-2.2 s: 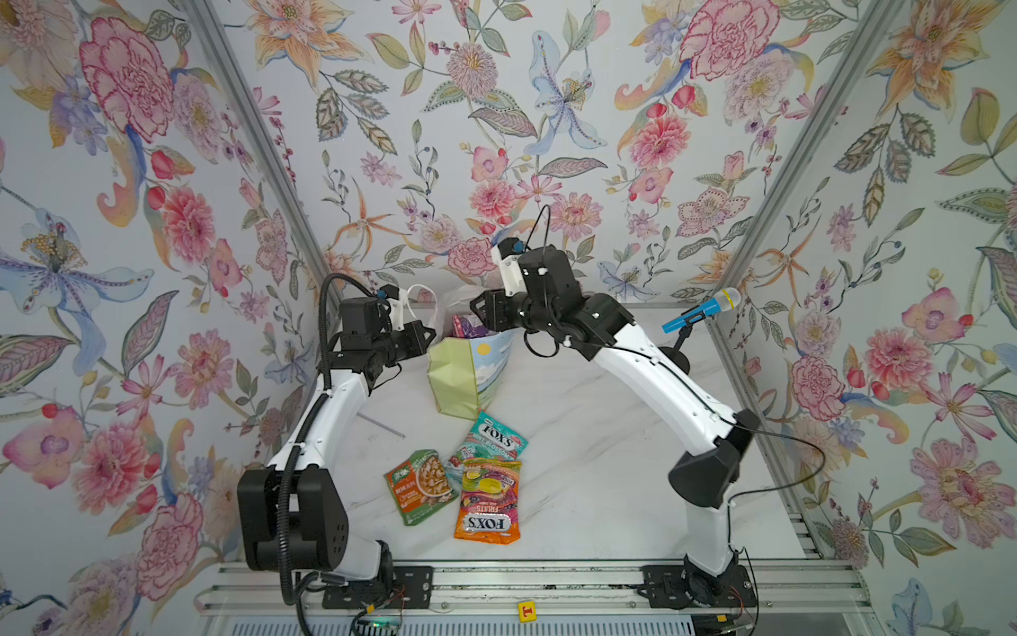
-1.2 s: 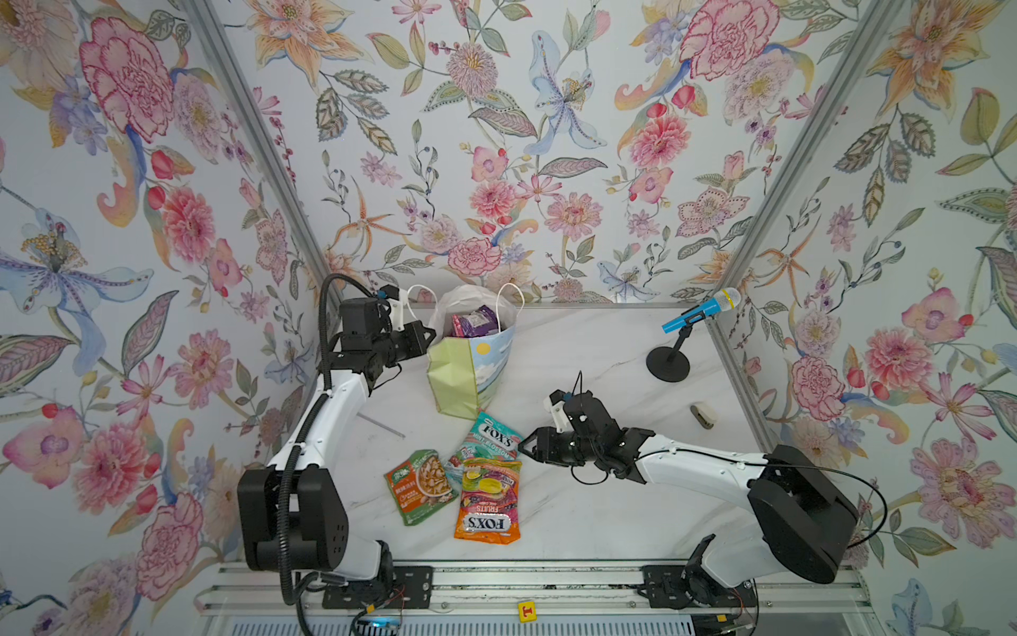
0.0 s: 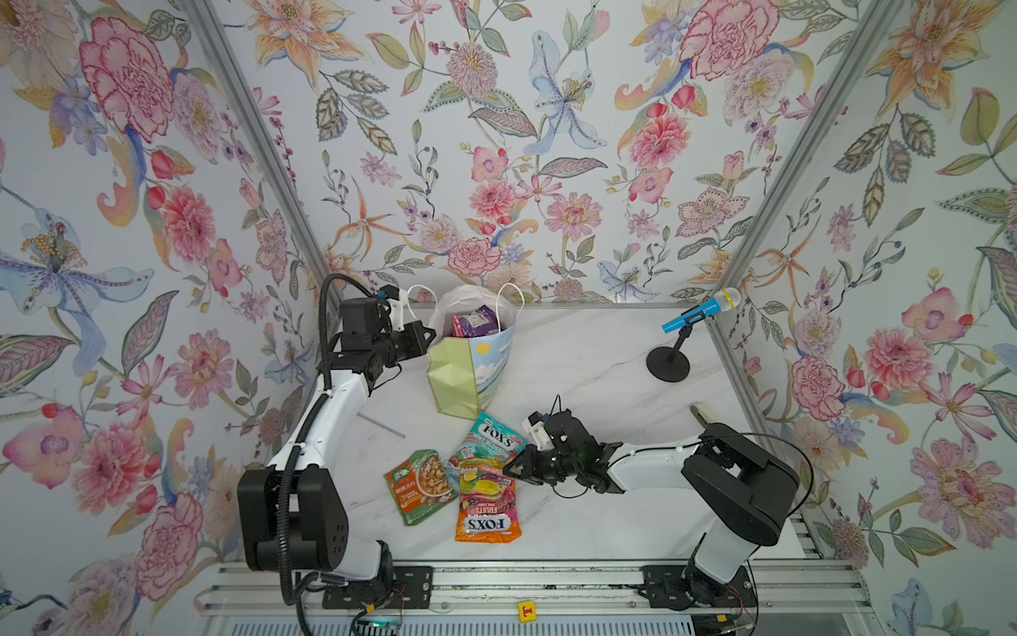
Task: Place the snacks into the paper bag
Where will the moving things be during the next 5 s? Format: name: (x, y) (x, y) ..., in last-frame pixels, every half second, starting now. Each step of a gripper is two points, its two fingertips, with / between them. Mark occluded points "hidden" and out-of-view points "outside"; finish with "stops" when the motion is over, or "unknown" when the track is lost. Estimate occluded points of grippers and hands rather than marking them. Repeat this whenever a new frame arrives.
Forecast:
orange Fox's candy packet: (488, 501) (489, 447) (491, 340) (462, 302) (454, 287) (462, 288) (461, 285) (460, 286) (460, 294) (462, 300) (464, 300)
robot's right gripper: (504, 471)/(505, 472) (493, 428)/(494, 428) (497, 325)/(497, 325) (453, 264)/(453, 264) (480, 258)/(480, 258) (471, 268)/(471, 267) (466, 265)/(466, 265) (463, 262)/(464, 262) (463, 273)/(463, 273) (477, 287)/(478, 286) (483, 286)/(483, 286)

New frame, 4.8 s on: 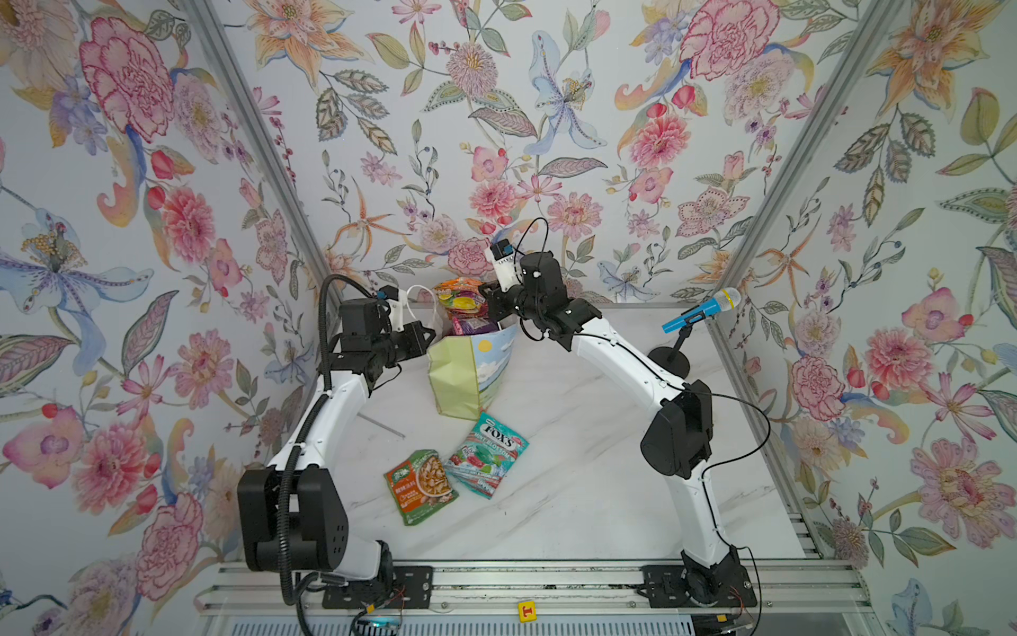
robot's right gripper: (480, 288)/(480, 288) (486, 296)/(486, 296) (481, 304)/(486, 302) (482, 297)/(499, 294) (500, 281)/(519, 277) (457, 290)/(474, 285) (462, 297)/(479, 295) (468, 305)/(484, 304) (463, 304)/(480, 302) (520, 358)/(536, 355) (519, 432)/(535, 431)

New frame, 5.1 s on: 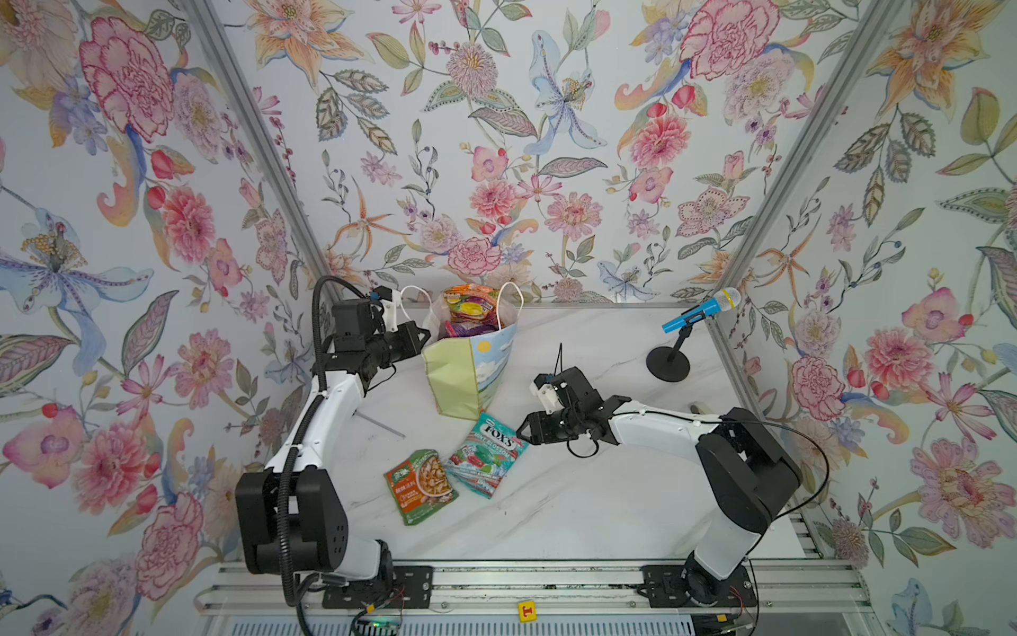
teal Fox's candy packet: (486, 455) (485, 455) (484, 455) (489, 437) (495, 376) (487, 334) (479, 292) (472, 281) (468, 281) (469, 295) (472, 303)
robot's right gripper: (517, 435)/(533, 433) (504, 437)/(518, 436) (502, 437)/(503, 437) (502, 412)/(503, 412) (501, 364)/(502, 364) (494, 300)/(494, 300) (479, 278)/(479, 278) (480, 271)/(481, 271) (478, 258)/(478, 257) (484, 278)/(484, 278) (490, 276)/(490, 276)

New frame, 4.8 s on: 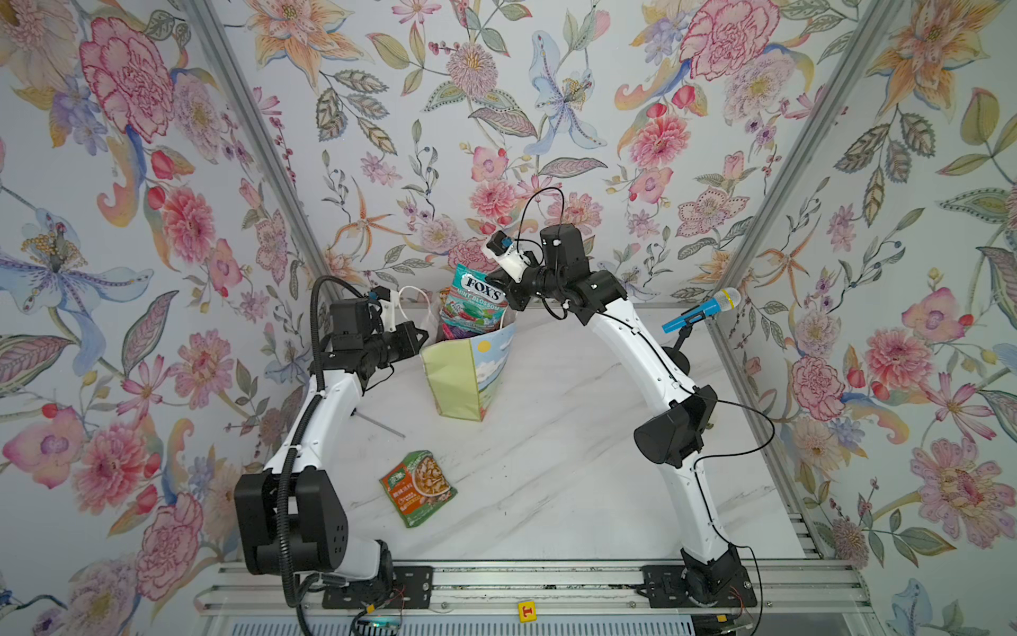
teal Fox's candy packet: (474, 302) (471, 305) (468, 308) (466, 316) (466, 323) (466, 331) stops
robot's right gripper: (487, 279)/(487, 279) (486, 275)/(486, 275) (474, 286)/(474, 285) (467, 304)/(467, 304) (469, 314)/(470, 312) (463, 330)/(470, 318) (472, 299)/(484, 288) (459, 312)/(469, 306) (458, 324)/(468, 318) (458, 325)/(469, 320) (459, 310)/(473, 303)

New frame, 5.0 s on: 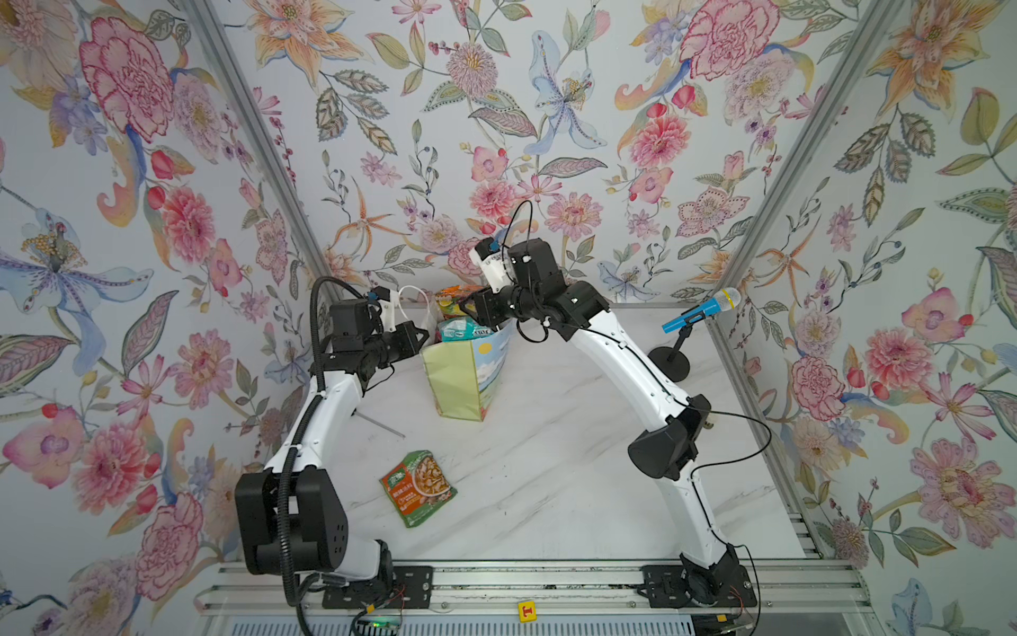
green and orange snack packet: (418, 488) (418, 488) (418, 488) (418, 488) (418, 489) (433, 478) (461, 439) (472, 373) (466, 303) (452, 276) (449, 282)
robot's right gripper: (460, 305)/(475, 298) (466, 365)/(481, 355) (454, 456)/(468, 450) (433, 474)/(447, 468) (424, 479)/(435, 475) (448, 468)/(448, 468) (474, 433)/(474, 433) (488, 377)/(489, 377) (490, 292)/(491, 292) (463, 284)/(463, 284) (464, 280)/(464, 279)

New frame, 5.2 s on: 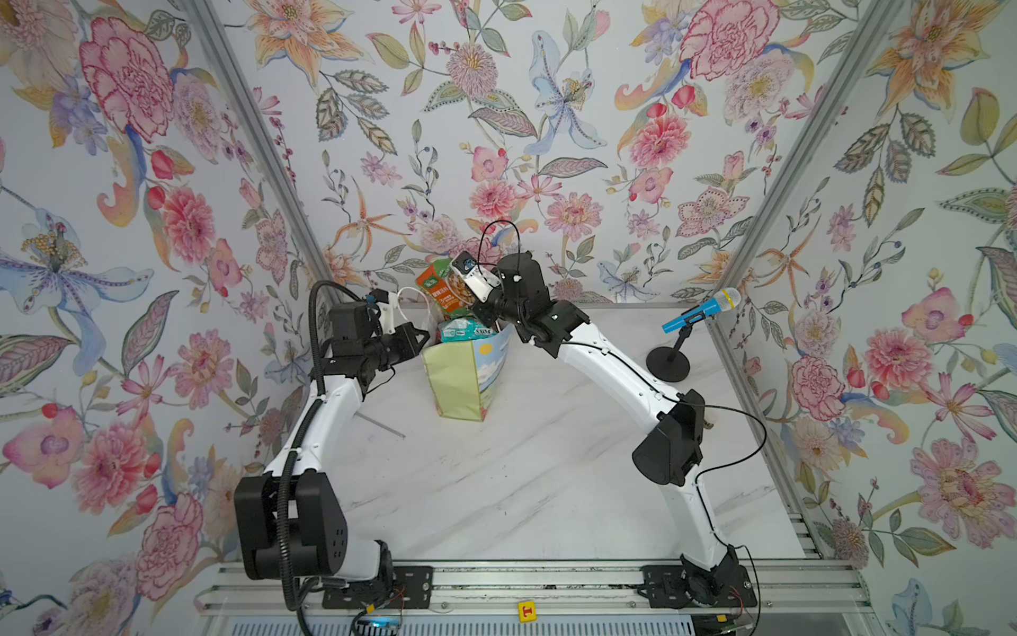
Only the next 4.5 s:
green and orange snack packet: (451, 288) (461, 302) (463, 305) (461, 304) (451, 323) (459, 326) stops
robot's left gripper: (429, 334)/(429, 334) (430, 335)/(430, 335) (430, 335)/(430, 335) (430, 335)/(430, 335) (430, 335)/(430, 335) (429, 335)/(429, 335) (429, 335)/(429, 335) (429, 335)/(429, 335) (422, 331)/(436, 322) (410, 323)/(435, 313)
robot's right gripper: (467, 286)/(467, 286) (470, 308)/(483, 294) (465, 273)/(482, 258) (457, 291)/(476, 280) (449, 329)/(461, 320) (450, 324)/(467, 312) (447, 313)/(465, 303) (451, 330)/(467, 323) (462, 299)/(482, 293) (489, 268)/(526, 255)

